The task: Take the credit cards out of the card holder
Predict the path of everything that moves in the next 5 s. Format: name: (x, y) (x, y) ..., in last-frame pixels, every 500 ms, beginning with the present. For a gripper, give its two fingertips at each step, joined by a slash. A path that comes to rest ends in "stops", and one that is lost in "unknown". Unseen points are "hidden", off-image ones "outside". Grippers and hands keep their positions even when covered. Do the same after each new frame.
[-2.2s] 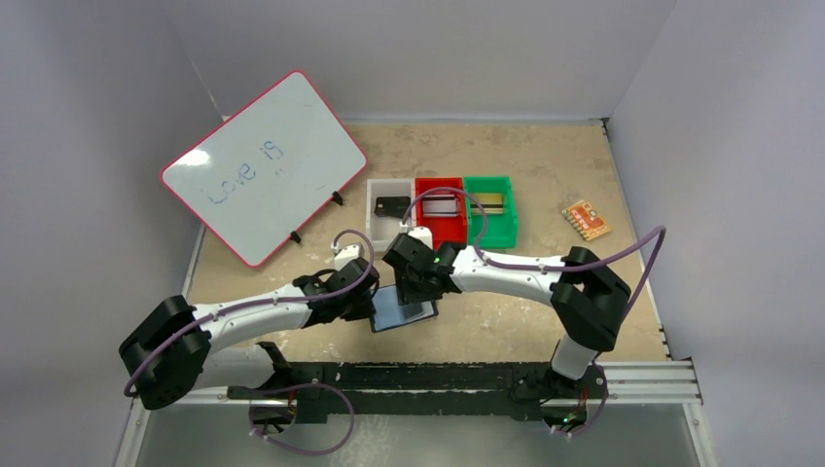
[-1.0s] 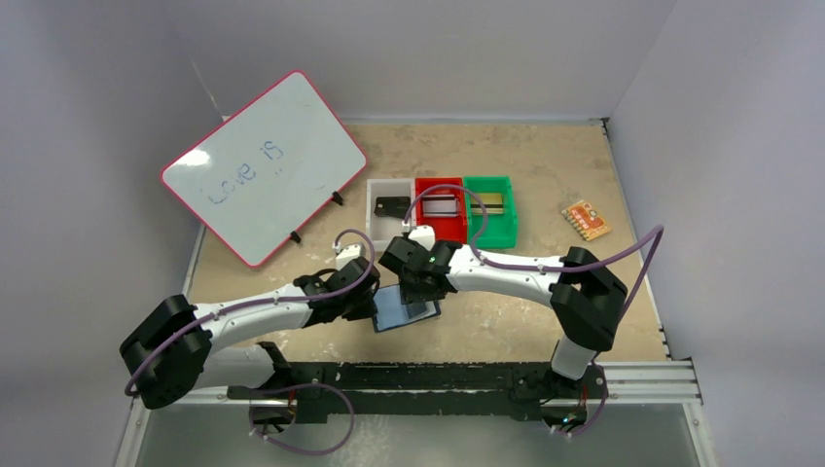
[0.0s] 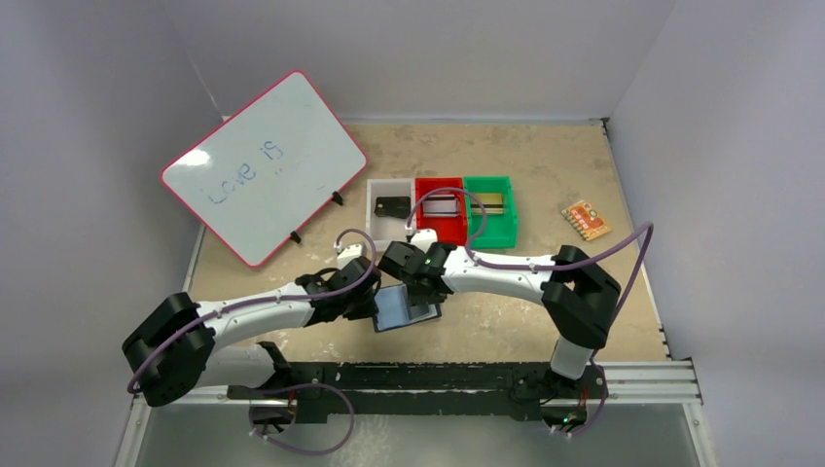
robot's right gripper: (419, 299)/(429, 298) (425, 298)/(429, 297) (427, 297)/(427, 297) (410, 297)/(412, 296) (398, 303)/(408, 302) (404, 298)/(418, 296) (420, 277)/(432, 278) (394, 293)/(403, 293) (404, 301)/(412, 301) (408, 305)/(411, 305) (412, 302)/(412, 302)

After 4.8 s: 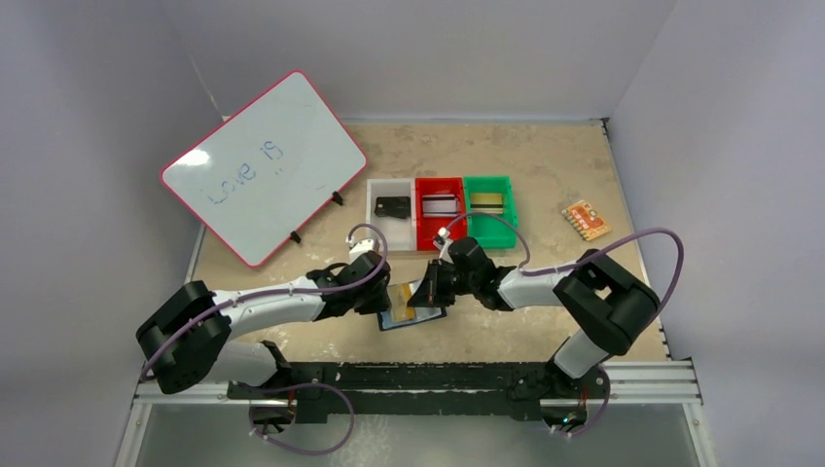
gold credit card: (404, 303) (409, 301) (410, 301) (411, 300) (420, 296) (427, 280) (427, 273) (421, 278) (415, 284) stops
robot's left gripper: (383, 305)/(390, 304) (382, 304)/(389, 303) (387, 291)/(396, 289) (399, 300)/(407, 299) (397, 302)/(403, 301) (394, 295)/(408, 292) (395, 266)/(413, 262) (401, 262)/(419, 262) (412, 267)/(414, 268) stops
robot's right gripper: (409, 302)/(409, 302) (416, 302)/(416, 302) (417, 303)/(417, 303) (418, 301)/(418, 301) (424, 298)/(424, 298) (432, 283)/(432, 283) (437, 275)/(437, 275) (425, 282)/(425, 282) (422, 286)/(422, 286) stops

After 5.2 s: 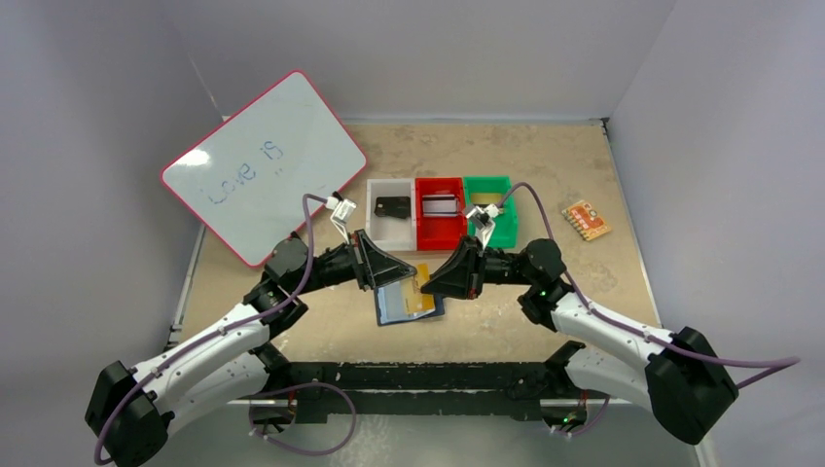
gold credit card: (418, 289) (419, 274) hidden (486, 206) hidden hidden hidden hidden hidden (487, 205) (487, 205)
robot's left gripper: (415, 269)/(415, 269) (406, 259)/(415, 262) (358, 255)/(379, 251) (345, 263)/(370, 259) (336, 268)/(363, 265) (331, 269)/(359, 266) (327, 269)/(355, 265) (327, 269)/(355, 265) (329, 270)/(357, 267) (331, 272)/(359, 269) (327, 278)/(354, 269)
robot's right gripper: (421, 287)/(421, 286) (422, 272)/(422, 272) (482, 191)/(482, 191) (500, 182)/(500, 182) (491, 197)/(491, 197) (487, 197)/(487, 197) (490, 194)/(490, 194) (489, 193)/(489, 191) (487, 198)/(489, 192) (488, 193)/(491, 185) (463, 181)/(487, 173)

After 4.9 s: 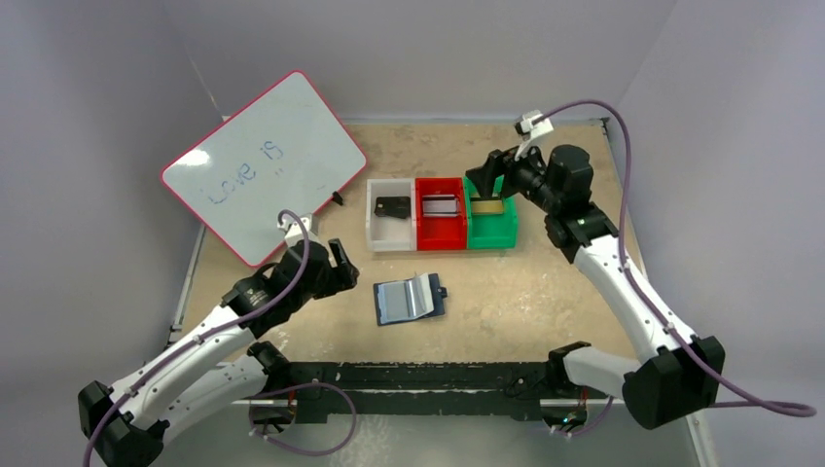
robot's left gripper: (328, 278)/(356, 271) (300, 274)/(327, 260) (290, 275)/(317, 259) (292, 275)/(318, 260) (301, 274)/(327, 259) (321, 273)/(346, 262) (363, 283)/(385, 273) (384, 286)/(402, 275) (396, 288)/(410, 275) (401, 286)/(411, 275) (424, 293)/(435, 284)
robot's right gripper: (468, 172)/(493, 161) (412, 266)/(430, 265) (380, 290)/(404, 283) (386, 299)/(411, 291) (387, 303)/(405, 298) (391, 302)/(402, 300) (398, 301)/(407, 302) (398, 302)/(406, 304) (398, 301)/(407, 304) (403, 294)/(417, 298) (447, 277)/(461, 283)

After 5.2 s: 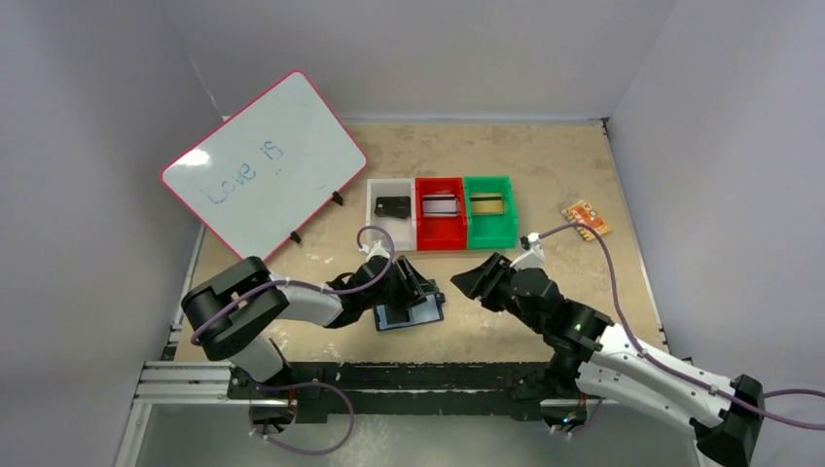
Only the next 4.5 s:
robot's left gripper: (426, 296)/(437, 288) (421, 275)/(435, 268) (381, 273)/(398, 265) (369, 292)/(384, 286) (379, 300)/(394, 294) (385, 303)/(397, 299) (386, 304)/(397, 300) (385, 303)/(395, 300) (383, 302)/(393, 299) (378, 303)/(388, 300)
robot's right gripper: (453, 278)/(466, 285) (444, 280)/(457, 286) (424, 284)/(434, 287) (392, 287)/(402, 288) (396, 300)/(405, 301) (399, 303)/(404, 304) stops

